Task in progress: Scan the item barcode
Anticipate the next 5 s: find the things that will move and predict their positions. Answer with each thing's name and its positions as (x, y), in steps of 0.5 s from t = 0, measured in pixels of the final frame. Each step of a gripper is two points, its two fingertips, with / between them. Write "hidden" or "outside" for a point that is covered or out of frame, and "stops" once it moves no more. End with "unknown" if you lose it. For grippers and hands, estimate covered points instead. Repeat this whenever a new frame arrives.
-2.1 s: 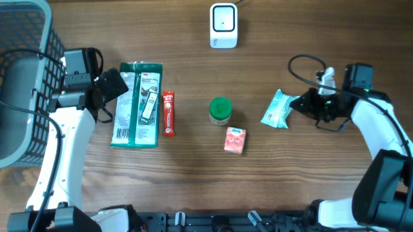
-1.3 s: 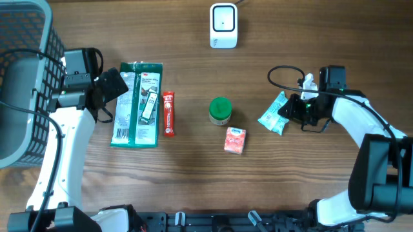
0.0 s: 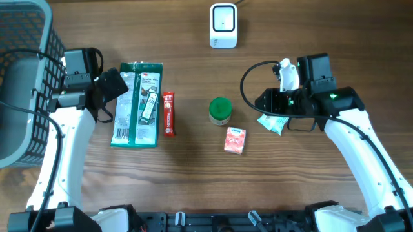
robot's right gripper: (256, 102)/(264, 102) (255, 104)/(264, 104) (254, 104)/(265, 104) (257, 95)/(270, 94) (245, 99)/(259, 97) (225, 112)/(241, 107) (220, 108)/(237, 103) (229, 99)/(248, 95) (228, 98)/(251, 94) (225, 97)/(253, 93) (230, 96)/(258, 92)

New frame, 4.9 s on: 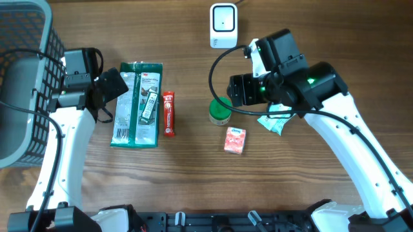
small jar with green lid: (220, 111) (220, 111) (220, 111) (220, 110) (221, 108) (225, 110) (222, 119) (218, 125) (220, 133) (216, 139) (212, 142)
robot's right gripper: (229, 92)/(257, 88) (209, 106)/(240, 99) (204, 114)/(234, 110) (210, 115)/(231, 114) (215, 118)/(235, 117) (219, 112)/(241, 112) (216, 120)/(237, 122) (212, 125)/(233, 128) (212, 130)/(234, 137) (206, 134)/(227, 142) (203, 135)/(223, 149)

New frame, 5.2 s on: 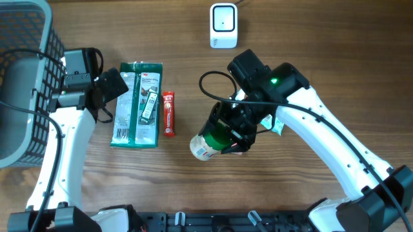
small jar with green lid: (210, 142) (201, 140) (196, 139) (194, 139) (191, 137) (189, 136) (188, 135) (187, 133) stops
robot's right gripper: (201, 135)/(220, 151) (192, 133)/(210, 150) (189, 131)/(207, 148) (187, 129)/(205, 148) (184, 126)/(201, 145) (183, 126)/(200, 145) (183, 125)/(200, 144) (182, 123)/(198, 142) stops

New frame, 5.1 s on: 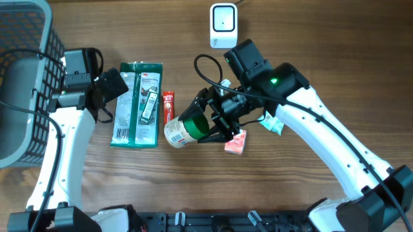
small jar with green lid: (186, 130) (190, 126) (194, 122) (207, 70) (216, 15) (212, 6) hidden hidden (324, 60) (338, 78) (332, 94)
robot's right gripper: (181, 121)/(197, 140) (181, 120)/(197, 139) (182, 118)/(198, 136) (205, 75)/(225, 82) (206, 2)/outside (205, 6)/outside (212, 13)/(231, 7) (223, 13)/(243, 9) (301, 49)/(326, 52) (330, 79)/(352, 87) (319, 93)/(339, 101)

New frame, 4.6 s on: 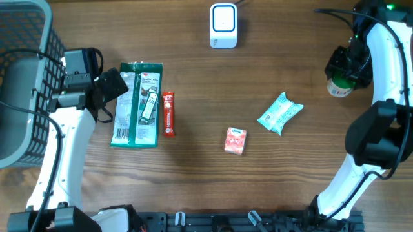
teal wipes packet: (280, 113) (280, 113) (280, 113) (280, 113) (280, 113) (280, 113) (279, 113) (278, 113) (274, 115) (275, 118) (269, 114)
small jar with green lid: (341, 83) (330, 97) stops
robot's right gripper: (330, 79)/(351, 87) (319, 94)/(338, 102) (319, 95)/(339, 102) (316, 76)/(348, 88) (277, 100)/(298, 110) (278, 105)/(297, 113) (281, 107)/(293, 113) (283, 108)/(285, 109) (278, 111)/(287, 116) (276, 110)/(291, 118) (280, 114)/(288, 118)

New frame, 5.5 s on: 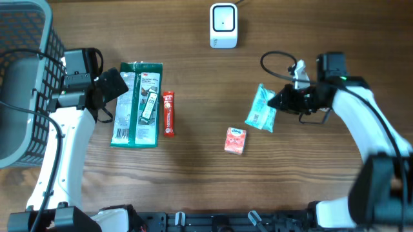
teal wipes packet: (263, 108) (262, 106) (262, 103) (260, 103) (255, 104) (259, 88) (260, 92) (253, 83) hidden hidden hidden
robot's right gripper: (269, 103)/(269, 103) (268, 98)/(269, 97) (268, 98)/(269, 97) (271, 98)/(271, 98) (262, 100)/(263, 100) (267, 82)/(268, 82) (267, 87)/(268, 86) (266, 76)/(267, 76) (242, 57)/(243, 57) (234, 19)/(235, 18) outside

